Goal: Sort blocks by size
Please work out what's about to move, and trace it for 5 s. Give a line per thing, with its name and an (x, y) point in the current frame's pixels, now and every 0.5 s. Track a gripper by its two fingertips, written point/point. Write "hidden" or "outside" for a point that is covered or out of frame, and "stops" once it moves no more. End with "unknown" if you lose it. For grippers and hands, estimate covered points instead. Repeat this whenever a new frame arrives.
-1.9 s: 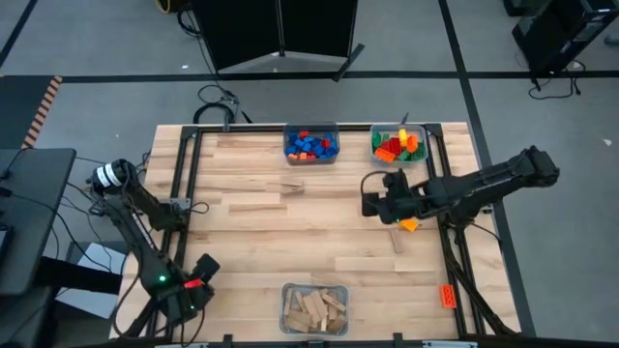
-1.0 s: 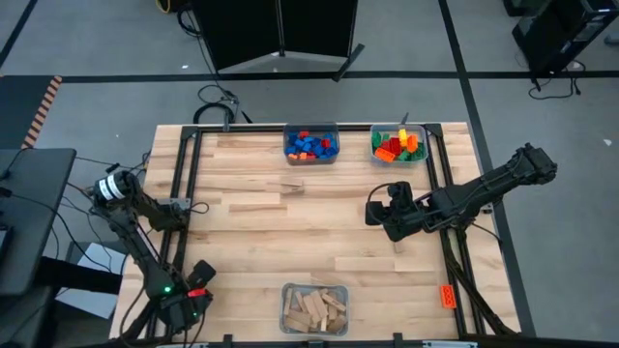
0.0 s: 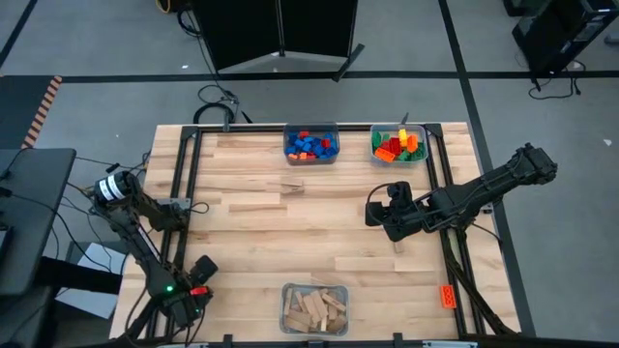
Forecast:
wooden block: hidden hidden hidden hidden hidden hidden (199, 268) (193, 273) (188, 277) (189, 277) hidden
robot's left gripper: (199, 280)/(189, 290) (199, 278)/(188, 287) (198, 278)/(188, 287) (196, 283)/(195, 283) (219, 266)/(219, 266) (223, 264)/(226, 268) (204, 250)/(211, 259) (199, 255)/(204, 266) (191, 266)/(196, 276) (196, 273)/(197, 276) (248, 250)/(250, 254)
robot's right gripper: (367, 210)/(379, 210) (367, 210)/(379, 210) (367, 210)/(379, 209) (367, 210)/(379, 209) (375, 207)/(388, 202) (376, 209)/(387, 200) (373, 206)/(384, 196) (365, 206)/(376, 199) (360, 205)/(372, 200) stops

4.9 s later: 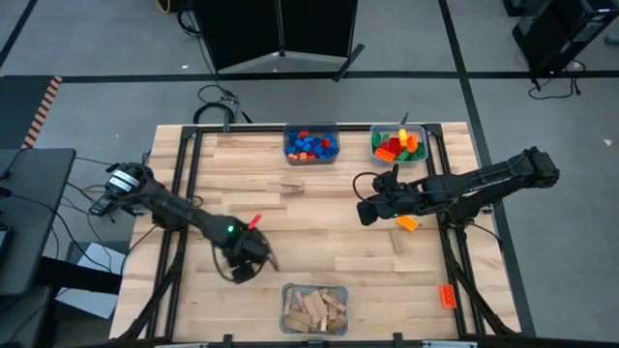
robot's left gripper: (235, 257)/(236, 260) (280, 235)/(280, 239) (293, 235)/(295, 238) (310, 283)/(312, 287) (300, 295)/(310, 306) (312, 278)/(324, 289) (306, 214)/(316, 225) (284, 179)/(289, 192) (283, 180)/(286, 193) (290, 181)/(292, 193) (291, 185)/(293, 197)
robot's right gripper: (358, 204)/(370, 199) (359, 205)/(370, 200) (372, 227)/(383, 220) (402, 255)/(411, 245) (411, 265)/(419, 255) (413, 268)/(421, 257) (413, 266)/(420, 256) (408, 247)/(418, 239) (406, 229)/(419, 224) (402, 223)/(416, 220) (401, 224)/(414, 221)

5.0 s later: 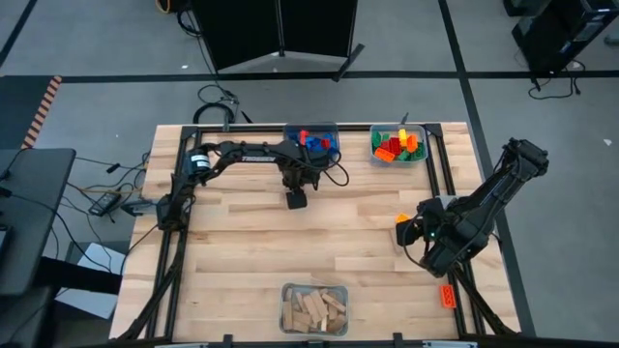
robot's left gripper: (291, 185)/(293, 197) (294, 191)/(295, 194) (300, 207)/(301, 210) (309, 250)/(311, 253) (302, 295)/(306, 298) (300, 308)/(306, 313) (302, 299)/(311, 306) (302, 295)/(312, 303) (303, 293)/(312, 301) stops
robot's right gripper: (401, 224)/(414, 221) (401, 224)/(414, 221) (401, 233)/(413, 227) (410, 252)/(421, 245) (412, 258)/(422, 250) (412, 259)/(422, 251) (420, 271)/(428, 260) (436, 291)/(439, 283) (449, 298)/(449, 296) (418, 270)/(419, 269) (415, 264)/(414, 260)

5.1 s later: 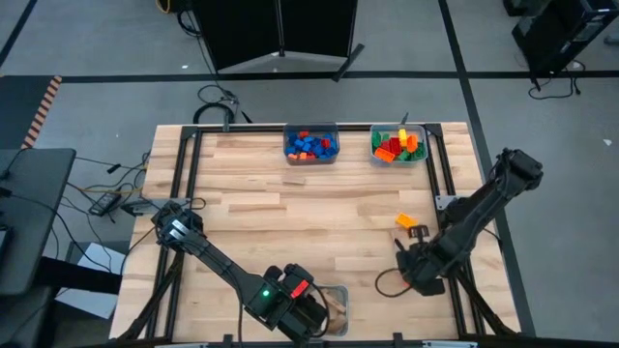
orange toy brick: hidden hidden hidden hidden hidden (392, 146) (389, 142) (385, 137) stops
robot's left gripper: (303, 287)/(312, 295) (302, 287)/(311, 295) (295, 286)/(305, 293) (300, 271)/(306, 281) (293, 229)/(296, 240) (268, 205)/(271, 215) (254, 193)/(256, 203) (254, 189)/(256, 198) (262, 179)/(265, 189) stops
robot's right gripper: (416, 267)/(415, 261) (420, 289)/(406, 274) (415, 284)/(405, 274) (407, 271)/(404, 262) (388, 223)/(391, 213) (377, 153)/(385, 148) (382, 135)/(391, 133) (381, 135)/(396, 133) (390, 160)/(405, 157) (397, 201)/(411, 194) (404, 225)/(416, 215)

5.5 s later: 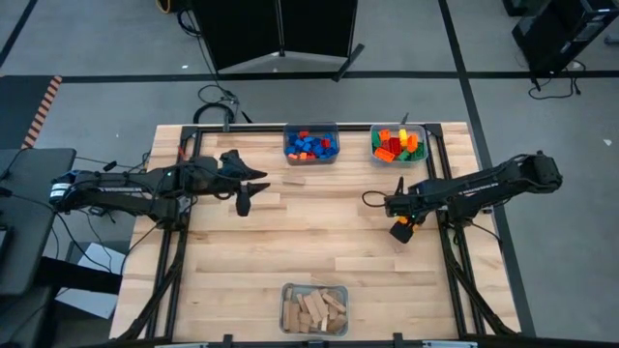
yellow toy brick: (407, 222) (403, 208) (398, 195) (394, 181) (394, 149) (402, 136) (405, 143) (403, 141) stops
robot's left gripper: (268, 175)/(270, 184) (266, 168)/(269, 177) (251, 178)/(253, 187) (246, 185)/(247, 194) (246, 185)/(247, 194) (244, 177)/(246, 185) (260, 168)/(264, 177) (285, 187)/(285, 197) (288, 177)/(290, 186) (296, 172)/(296, 180) (293, 174)/(293, 182)
robot's right gripper: (401, 232)/(412, 218) (405, 230)/(412, 220) (405, 218)/(410, 212) (394, 194)/(399, 187) (388, 164)/(394, 158) (398, 145)/(407, 141) stops

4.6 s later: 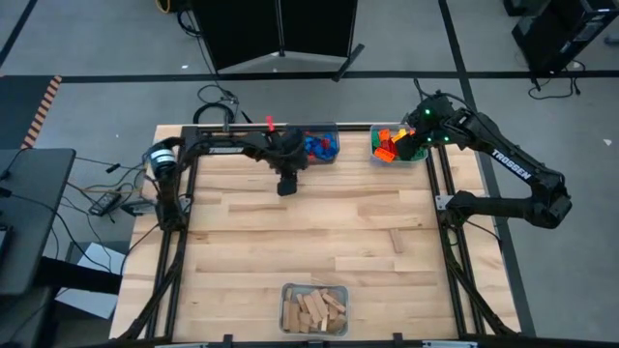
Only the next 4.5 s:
robot's left gripper: (297, 173)/(297, 181) (291, 175)/(291, 183) (286, 183)/(285, 191) (288, 182)/(287, 190) (285, 186)/(285, 191) (284, 187)/(284, 193) (283, 202)/(285, 208) (294, 240)/(299, 243) (302, 283)/(308, 285) (301, 305)/(311, 308)
robot's right gripper: (399, 144)/(409, 138) (399, 145)/(409, 139) (397, 146)/(406, 141) (396, 149)/(405, 143) (395, 150)/(403, 144) (396, 151)/(405, 146) (399, 166)/(409, 162) (405, 195)/(414, 189) (410, 205)/(418, 200) (406, 206)/(413, 201)

